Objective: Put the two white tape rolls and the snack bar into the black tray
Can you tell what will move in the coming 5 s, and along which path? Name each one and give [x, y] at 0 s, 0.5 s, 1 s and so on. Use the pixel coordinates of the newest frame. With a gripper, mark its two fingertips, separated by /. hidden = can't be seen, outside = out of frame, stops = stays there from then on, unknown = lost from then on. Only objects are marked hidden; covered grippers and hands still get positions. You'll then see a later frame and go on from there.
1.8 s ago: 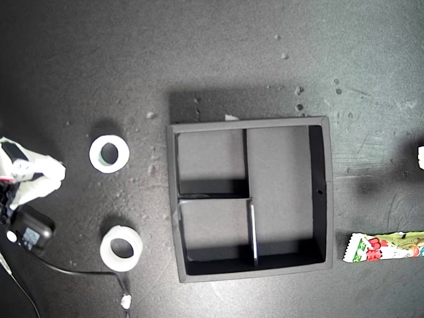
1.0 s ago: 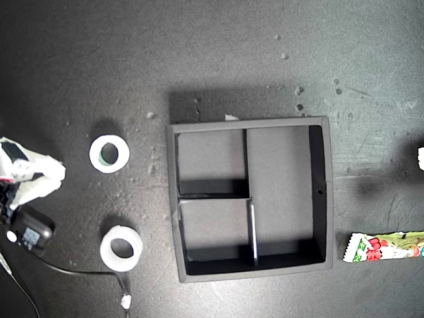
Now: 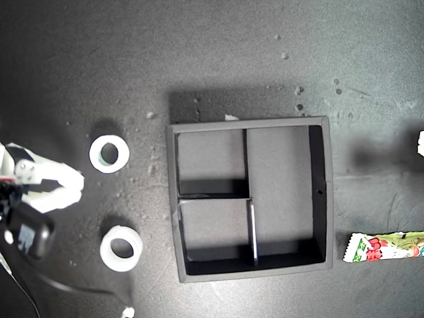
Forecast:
small white tape roll: [109, 154] [109, 154] [109, 154] [109, 154] [110, 152] [112, 151] [113, 150] [101, 146] [97, 144] [94, 159] [128, 210]
colorful wrapped snack bar: [413, 245] [413, 245] [413, 245] [413, 245] [413, 245] [413, 245] [413, 245] [413, 245] [413, 245] [416, 244] [417, 228]
left gripper: [83, 181]/[79, 195] [91, 157]/[81, 190] [101, 139]/[82, 187] [106, 160]/[85, 199] [108, 159]/[88, 194] [113, 155]/[93, 190] [118, 152]/[98, 187] [105, 148]/[94, 167] [100, 147]/[95, 164] [93, 160]/[94, 181] [124, 211]/[124, 232]
right gripper: [421, 136]/[419, 149] [414, 134]/[412, 146] [409, 133]/[407, 143] outside outside outside [406, 172]/[407, 185] [397, 217]/[406, 244] [394, 227]/[405, 269] [397, 229]/[405, 260] [396, 215]/[399, 237]

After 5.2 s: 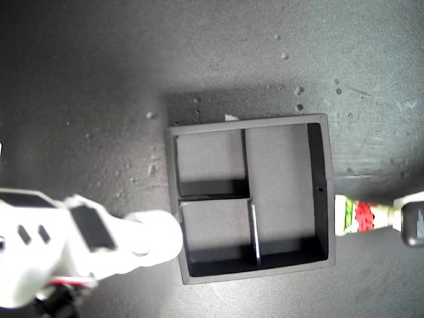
small white tape roll: [152, 238] [177, 238] [203, 238] [212, 238] stops
large white tape roll: hidden hidden [121, 248] [121, 248] [121, 248] hidden [121, 248] [121, 248] [119, 247] [102, 241] [150, 197]
colorful wrapped snack bar: [417, 219] [419, 188] [421, 157] [409, 144] [388, 143] [339, 169] [313, 184] [304, 189] [302, 193] [295, 188] [293, 186]
left gripper: [148, 240]/[145, 260] [177, 239]/[174, 256] [206, 239]/[203, 253] [223, 236]/[215, 252] [233, 231]/[216, 255] [176, 192]/[164, 222] [130, 233]/[123, 271] [124, 246]/[122, 279] [120, 245]/[120, 268] [102, 242]/[102, 260] [151, 201]/[149, 217]
right gripper: [394, 203]/[395, 225] [399, 175]/[397, 196] [404, 147]/[398, 167] [394, 133]/[393, 151] [373, 129]/[382, 146] [317, 170]/[330, 179] [289, 191]/[302, 196] [281, 196]/[295, 201] [270, 199]/[293, 204] [261, 189]/[300, 201] [320, 177]/[344, 193]

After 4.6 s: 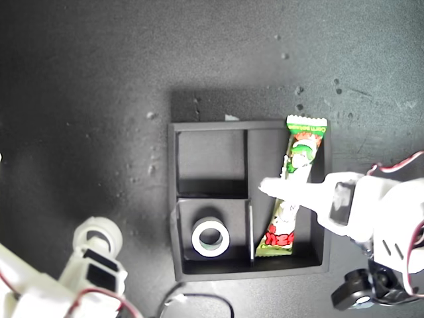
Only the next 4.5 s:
large white tape roll: [97, 240] [163, 186] [215, 145] [209, 155] [203, 159] stops
left gripper: [98, 241]/[98, 258] [165, 190]/[162, 206] [222, 153]/[213, 167] [236, 170]/[212, 177] [214, 176]/[192, 180] [123, 153]/[112, 167] [64, 146]/[59, 165] [60, 158]/[57, 172] [67, 160]/[63, 173] [66, 162]/[62, 176]
right gripper: [260, 186]/[301, 200] [335, 175]/[354, 191] [396, 166]/[397, 184] outside outside outside [422, 131]/[420, 144] [422, 133]/[420, 144] [421, 135]/[419, 146] [421, 137]/[419, 149]

